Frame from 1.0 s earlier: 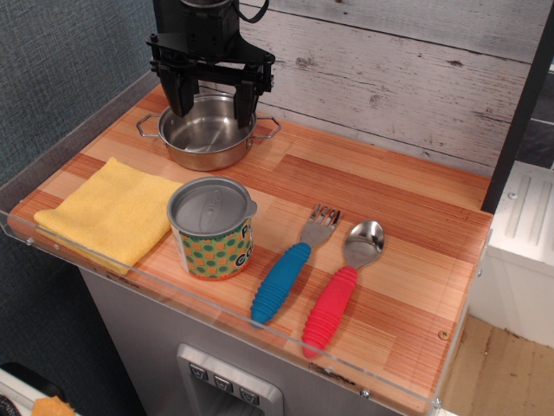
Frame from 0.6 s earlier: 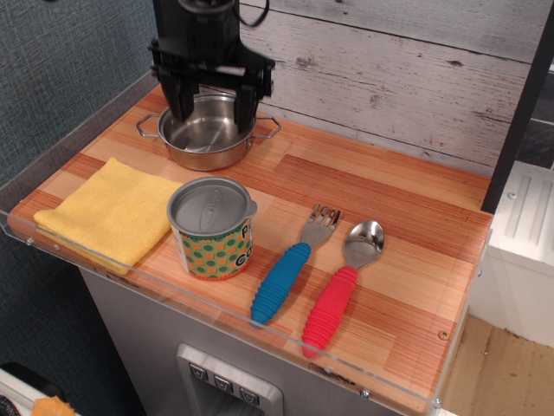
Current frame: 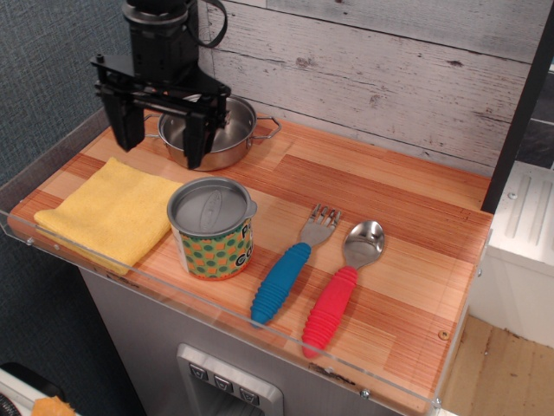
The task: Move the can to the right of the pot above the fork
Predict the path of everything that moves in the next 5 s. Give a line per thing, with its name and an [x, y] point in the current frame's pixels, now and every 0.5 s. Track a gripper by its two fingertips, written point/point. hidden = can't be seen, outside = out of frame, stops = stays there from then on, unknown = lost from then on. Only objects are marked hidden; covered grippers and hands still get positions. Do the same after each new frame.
green and orange patterned can with gray lid: [212, 228] [212, 228] [212, 228] [222, 223] [252, 204] [267, 182] [284, 168] [308, 157] [338, 148] [356, 147] [359, 146]
black robot gripper: [129, 148]/[193, 167] [126, 202]/[186, 229] [126, 240]/[182, 276] [159, 230]/[207, 267] [193, 211]/[235, 249] [210, 188]/[250, 223] [229, 171]/[268, 205] [255, 163]/[294, 194] [284, 153]/[322, 185] [303, 151]/[341, 181] [275, 133]/[318, 164]

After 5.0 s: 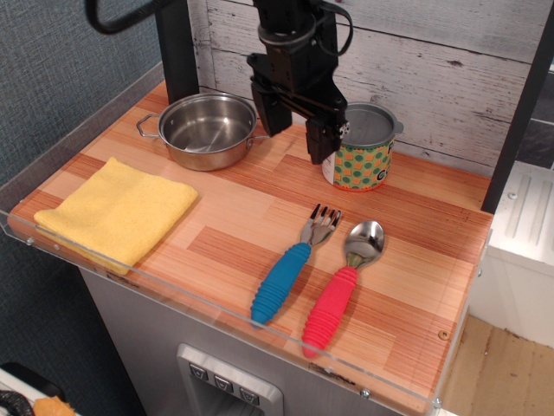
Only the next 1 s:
black robot gripper: [275, 133]/[318, 164] [212, 123]/[263, 149] [148, 113]/[209, 133]

